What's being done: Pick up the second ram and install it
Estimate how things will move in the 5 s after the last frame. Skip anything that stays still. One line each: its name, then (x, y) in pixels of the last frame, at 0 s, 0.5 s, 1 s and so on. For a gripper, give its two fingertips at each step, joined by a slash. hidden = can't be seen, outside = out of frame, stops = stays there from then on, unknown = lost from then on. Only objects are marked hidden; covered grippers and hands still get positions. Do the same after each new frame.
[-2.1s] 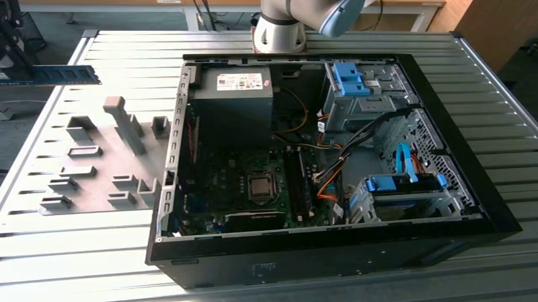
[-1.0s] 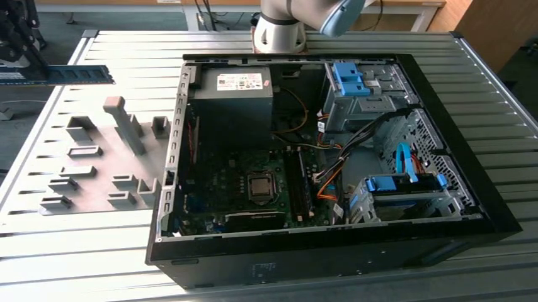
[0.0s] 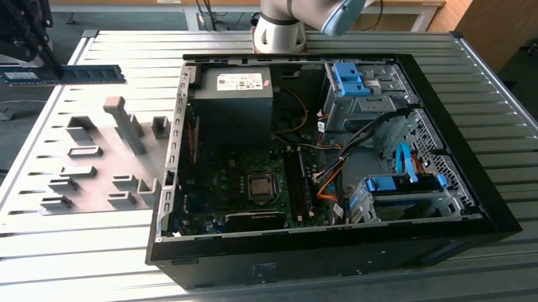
blue RAM stick: (59, 75) (65, 75) (71, 75) (77, 74) (84, 74) (92, 74) (100, 74) (106, 74) (109, 74) (111, 74) (118, 73)
gripper: (57, 81)/(56, 83) (63, 81)/(62, 83) (70, 81)/(68, 83) (75, 81)/(74, 83) (82, 81)/(81, 83) (90, 81)/(89, 83) (98, 80)/(97, 83) (105, 80)/(104, 83) (105, 80)/(104, 83) (106, 80)/(106, 82) (115, 80)/(114, 82)

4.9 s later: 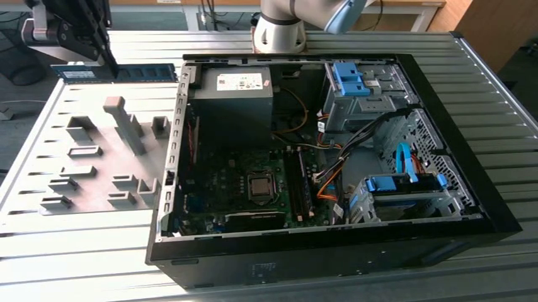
blue RAM stick: (115, 73) (130, 73) (142, 73) (153, 72) (164, 72) (174, 72) (185, 71) (195, 71) (208, 71) (221, 70) (236, 70)
gripper: (113, 80)/(112, 82) (125, 80)/(124, 82) (136, 80)/(135, 82) (147, 80)/(146, 82) (157, 79)/(157, 82) (167, 79)/(167, 81) (177, 79)/(177, 81) (188, 79)/(187, 81) (199, 79)/(199, 81) (213, 78)/(213, 80) (228, 78)/(228, 80)

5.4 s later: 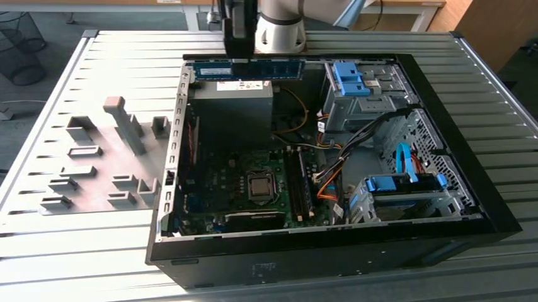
blue RAM stick: (248, 70) (263, 70) (273, 70) (277, 70) stops
gripper: (239, 78)/(239, 80) (253, 78)/(253, 80) (267, 77)/(267, 79) stops

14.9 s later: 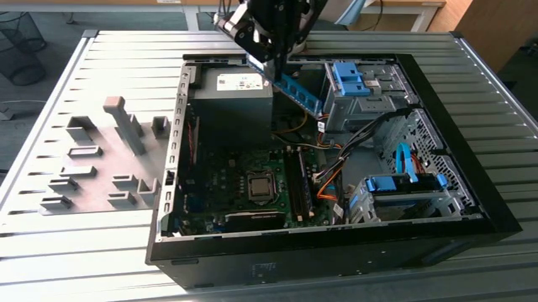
blue RAM stick: (280, 81) (280, 82) (280, 83) (280, 83) (279, 84) (278, 85) (278, 85) (278, 86) (279, 88) stops
gripper: (276, 83)/(273, 84) (276, 83)/(274, 84) (277, 84)/(274, 85) (277, 85)/(274, 86) (277, 86)/(275, 86) (278, 87)/(275, 87) (278, 88)/(275, 88) (278, 89)/(275, 89) (279, 89)/(276, 89) (281, 93)/(279, 93) (282, 94)/(279, 94)

